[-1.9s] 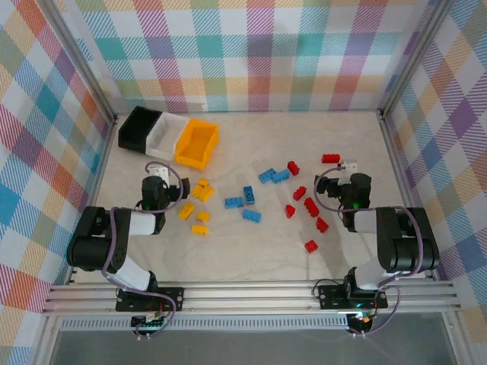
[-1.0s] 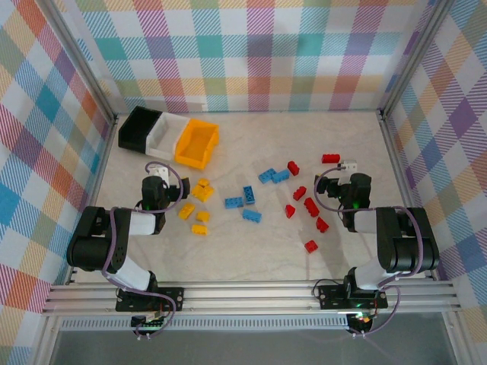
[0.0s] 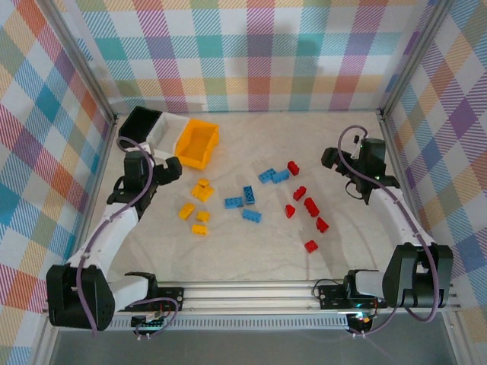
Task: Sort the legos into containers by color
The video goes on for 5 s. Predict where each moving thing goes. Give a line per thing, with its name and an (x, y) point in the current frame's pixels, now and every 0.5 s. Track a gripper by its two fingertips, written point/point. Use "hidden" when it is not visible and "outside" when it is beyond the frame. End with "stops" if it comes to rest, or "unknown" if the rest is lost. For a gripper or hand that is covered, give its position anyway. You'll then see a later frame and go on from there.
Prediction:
black bin: (139, 130) (139, 130) (139, 130) (139, 130) (147, 132) (168, 139) (176, 141) stops
white bin: (167, 136) (167, 136) (167, 136) (167, 136) (176, 139) (198, 144) (207, 146) stops
yellow bin: (196, 144) (196, 144) (196, 144) (196, 144) (206, 146) (229, 149) (239, 151) stops
robot's left gripper: (147, 170)/(173, 162) (153, 178)/(179, 170) (181, 159)/(205, 156) (197, 149)/(219, 148) (218, 153)/(240, 153) (249, 156)/(270, 154) (245, 158)/(267, 157) (215, 162)/(240, 163) (197, 181)/(224, 182) (193, 183)/(220, 184) (189, 187)/(216, 187)
robot's right gripper: (327, 155)/(351, 164) (290, 183)/(314, 191) (281, 176)/(305, 185) (277, 168)/(301, 178) (279, 171)/(303, 180) (295, 171)/(319, 181) (317, 173)/(339, 192) (329, 156)/(338, 174) (328, 146)/(335, 164) (327, 154)/(332, 167) (327, 164)/(329, 168)

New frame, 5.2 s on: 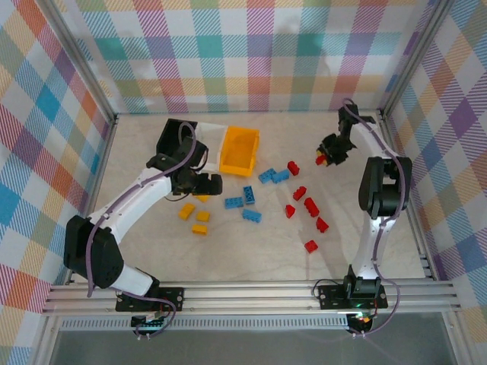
long red brick: (323, 157) (239, 143) (243, 159) stops
square red brick: (310, 246) (310, 246) (310, 246) (310, 246) (310, 246) (310, 246) (310, 246) (310, 245) (309, 241) (290, 206) (257, 155)
robot's left gripper: (189, 189)/(215, 188) (182, 198)/(206, 191) (170, 214)/(195, 204) (169, 215)/(194, 205) (177, 209)/(200, 200) (185, 210)/(207, 201) (184, 214)/(207, 204) stops
robot's right gripper: (319, 157)/(322, 162) (235, 140)/(240, 142) (238, 158)/(245, 160) (236, 155)/(248, 159) (250, 152)/(265, 154) (291, 221)/(311, 224) (304, 241)/(317, 256) (307, 238)/(317, 253) (306, 241)/(313, 252) (292, 200)/(299, 207) (247, 148)/(254, 151)

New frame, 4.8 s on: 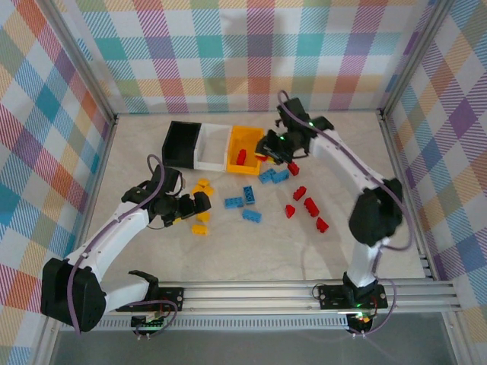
square red brick: (262, 157) (250, 154) (251, 152) stops
long yellow brick: hidden hidden hidden hidden (186, 211) (186, 211) (184, 211) (180, 211) (183, 205) (180, 150) (185, 145)
robot's left gripper: (183, 217)/(207, 207) (180, 219)/(204, 209) (179, 219)/(204, 208) (177, 219)/(201, 209) (176, 216)/(199, 209) (172, 214)/(191, 211) (175, 213)/(194, 212) (177, 212)/(188, 212) (179, 206)/(187, 204) (176, 149)/(183, 147) (175, 139)/(186, 135)
robot's right gripper: (258, 154)/(265, 158) (246, 154)/(254, 156) (244, 156)/(255, 159) (246, 156)/(258, 159) (265, 188)/(278, 191) (270, 203)/(283, 207) (265, 199)/(277, 203) (262, 199)/(274, 203) (260, 199)/(273, 203) (258, 195)/(270, 199) (256, 194)/(268, 198)

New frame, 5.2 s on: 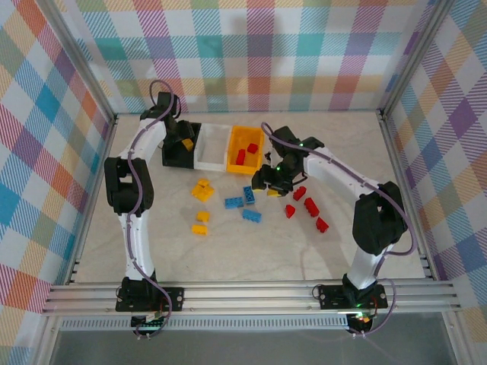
small red brick: (290, 211) (290, 211) (290, 211) (290, 211) (290, 211) (290, 211) (269, 160) (261, 157) (254, 154) stops
robot's left gripper: (174, 140)/(187, 135) (172, 149)/(188, 143) (178, 211)/(196, 205) (177, 215)/(195, 208) (176, 217)/(195, 211) (176, 217)/(195, 211) (178, 220)/(197, 213) (178, 228)/(196, 221) (181, 232)/(199, 225) (188, 229)/(206, 227) (192, 228)/(209, 230)
robot's right gripper: (254, 191)/(267, 194) (269, 195)/(283, 199) (283, 200)/(298, 205) (282, 204)/(295, 210) (285, 208)/(295, 212) (285, 208)/(293, 211) (263, 154)/(270, 158) (242, 147)/(249, 150) (239, 148)/(250, 153) (251, 161)/(265, 167) (258, 176)/(271, 181)

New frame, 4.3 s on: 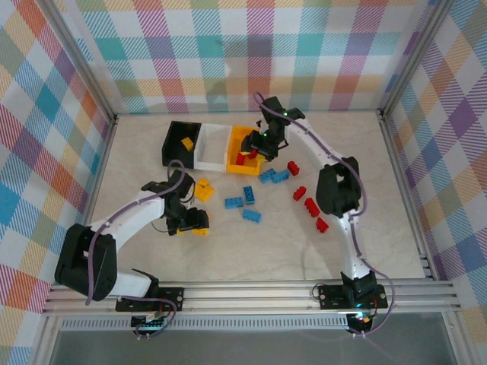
long yellow brick: (199, 230) (199, 224) (198, 219) (193, 202) (179, 158) (183, 151) stops
long blue brick: (252, 216) (252, 216) (252, 216) (252, 216) (252, 216) (252, 216) (252, 216) (253, 216) (253, 216) (242, 193) (229, 161)
robot's left gripper: (185, 231)/(204, 228) (189, 227)/(207, 228) (194, 228)/(207, 230) (186, 202)/(199, 202) (173, 159)/(185, 156) (177, 144)/(189, 142) (173, 147)/(191, 142) (170, 145)/(190, 139) (162, 163)/(184, 156) (161, 200)/(184, 192) (169, 219)/(191, 210)
robot's right gripper: (243, 154)/(256, 159) (257, 174)/(271, 179) (258, 175)/(272, 181) (254, 193)/(269, 195) (247, 210)/(260, 205) (248, 214)/(260, 207) (246, 216)/(259, 209) (244, 221)/(256, 214) (249, 217)/(253, 214) (235, 193)/(240, 191) (215, 155)/(221, 154)

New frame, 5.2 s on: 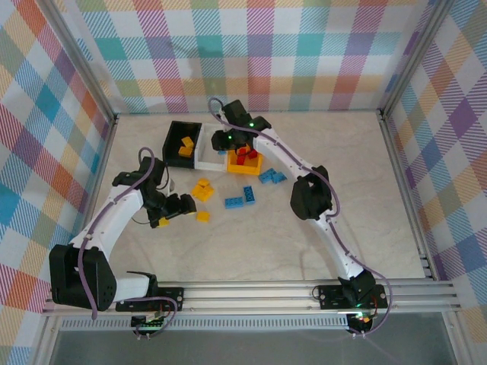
square yellow brick: (202, 216) (202, 216) (202, 216) (199, 203) (195, 190) (192, 177) (189, 149) (190, 140) stops
robot's left gripper: (170, 222)/(192, 213) (171, 225)/(194, 216) (188, 219)/(210, 218) (194, 215)/(211, 216) (194, 215)/(206, 216) (185, 174)/(197, 172) (179, 138)/(190, 135) (180, 137)/(195, 133) (175, 141)/(194, 135) (164, 172)/(190, 163) (163, 188)/(189, 179)
robot's right gripper: (215, 145)/(222, 144) (206, 137)/(222, 136) (237, 173)/(255, 172) (248, 190)/(266, 191) (248, 189)/(265, 190) (248, 185)/(269, 185) (257, 192)/(280, 183) (252, 195)/(274, 186) (243, 192)/(261, 188) (238, 188)/(255, 186) (243, 192)/(256, 190)

